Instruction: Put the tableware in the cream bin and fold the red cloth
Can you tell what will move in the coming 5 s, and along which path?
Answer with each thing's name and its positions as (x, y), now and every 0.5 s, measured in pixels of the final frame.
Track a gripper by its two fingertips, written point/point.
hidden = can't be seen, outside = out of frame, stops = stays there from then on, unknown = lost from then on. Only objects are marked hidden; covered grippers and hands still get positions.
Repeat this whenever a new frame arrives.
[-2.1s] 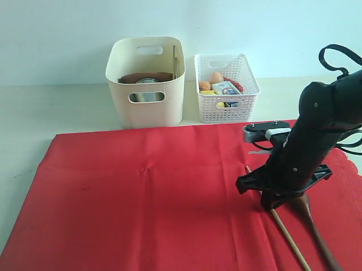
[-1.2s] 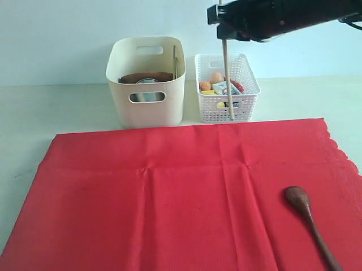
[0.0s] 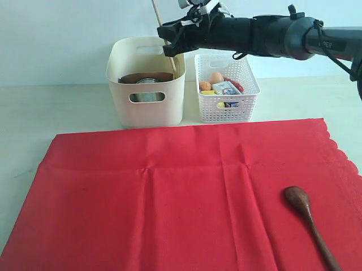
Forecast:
light wooden chopstick: (166, 42) (174, 78) stops
dark wooden spoon: (312, 227) (312, 227) (312, 227) (312, 227) (312, 227) (312, 227) (313, 228) (311, 222) (251, 132) (186, 40) (163, 22)
robot's right gripper: (158, 33)/(162, 30) (170, 26)/(188, 20) (238, 62)/(259, 55) (264, 117)/(287, 110) (294, 171)/(319, 162) (301, 199)/(327, 191) (297, 224)/(322, 217) (301, 223)/(309, 220) (233, 125)/(240, 124) (177, 40)/(182, 40) (157, 14)/(159, 14)

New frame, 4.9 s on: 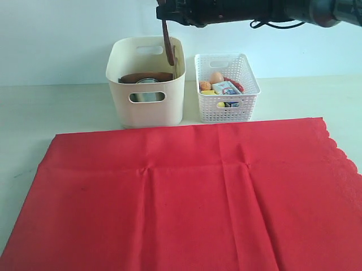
dark wooden spoon: (163, 17) (163, 41) (168, 57) (172, 74) (174, 80) stops
robot's right gripper: (158, 14)/(160, 14) (158, 39)/(159, 38) (163, 61)/(175, 57) (194, 30)/(206, 29) (253, 26)/(253, 26) (310, 30)/(310, 29) outside outside outside stops

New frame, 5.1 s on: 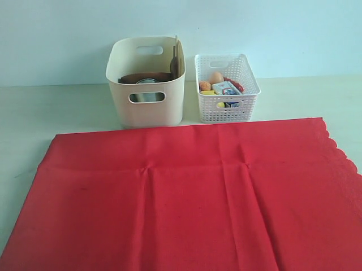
robot's left gripper: outside outside outside outside (16, 183)/(16, 183) (8, 194)/(13, 192) (30, 198)/(63, 185) (49, 207)/(78, 192) (57, 229)/(83, 209) (83, 212)/(84, 210) (77, 201)/(78, 200)
robot's right gripper: outside outside outside outside outside (335, 180)/(336, 180) (319, 179)/(319, 179) (325, 188)/(325, 188) (325, 188)/(325, 188) (324, 188)/(324, 188) (312, 188)/(312, 188)

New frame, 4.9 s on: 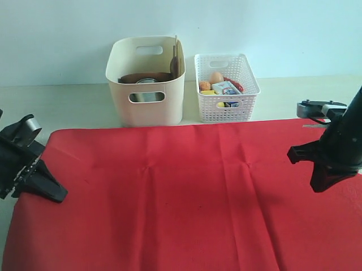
red cloth: (190, 200) (184, 199) (178, 198) (186, 197) (214, 196) (239, 197) (249, 199) stops
robot's left gripper: (82, 201)/(83, 200) (46, 197)/(47, 196) (47, 167)/(49, 166) (117, 138)/(118, 137) (183, 136)/(185, 135) (262, 155)/(264, 155) (292, 172)/(298, 171) (270, 163)/(309, 166) (176, 91)/(216, 103) (119, 90)/(153, 109) (109, 68)/(146, 91)
robot's right gripper: (315, 188)/(316, 188) (301, 187)/(301, 187) (292, 185)/(293, 185) (303, 192)/(303, 192) (302, 206)/(303, 206) (303, 206)/(303, 206) (303, 206)/(303, 206) (329, 182)/(329, 182) (273, 130)/(276, 129) (214, 194)/(226, 159) (213, 212)/(219, 177)

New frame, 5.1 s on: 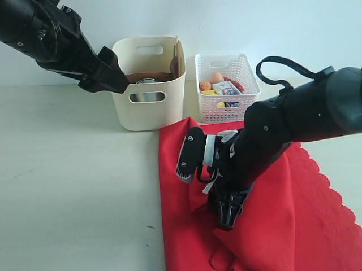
robot's left gripper: (110, 68)/(146, 91) (110, 68)/(146, 91) (113, 69)/(150, 90) (115, 69)/(152, 89) (122, 68)/(159, 87) (125, 72)/(162, 89) (156, 85)/(189, 110) (158, 96)/(189, 122) (148, 102)/(173, 121) (114, 89)/(115, 90) (3, 58)/(4, 58)
robot's right gripper: (214, 212)/(219, 180) (229, 163)/(229, 162) (269, 126)/(270, 126) (287, 117)/(300, 117) (308, 100)/(344, 100) (279, 139)/(287, 137) (279, 189)/(283, 188) (340, 221)/(344, 219) (354, 200)/outside (304, 182)/(342, 185) (297, 174)/(334, 176)

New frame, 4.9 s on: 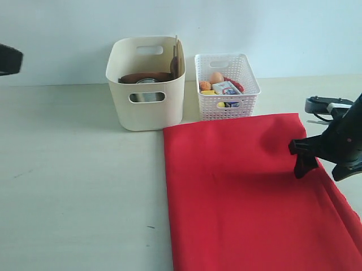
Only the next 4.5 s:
red cloth: (256, 198) (256, 198) (256, 198) (256, 198) (257, 197) (274, 197) (304, 197) (328, 198) (344, 198) (348, 198)
robot's left gripper: (38, 65)/(39, 65) outside outside outside outside outside outside stops
robot's right gripper: (298, 175)/(335, 177) (297, 175)/(334, 177) (295, 175)/(329, 177) (295, 174)/(328, 176) (307, 172)/(317, 172) (330, 174)/(330, 173) outside outside outside outside

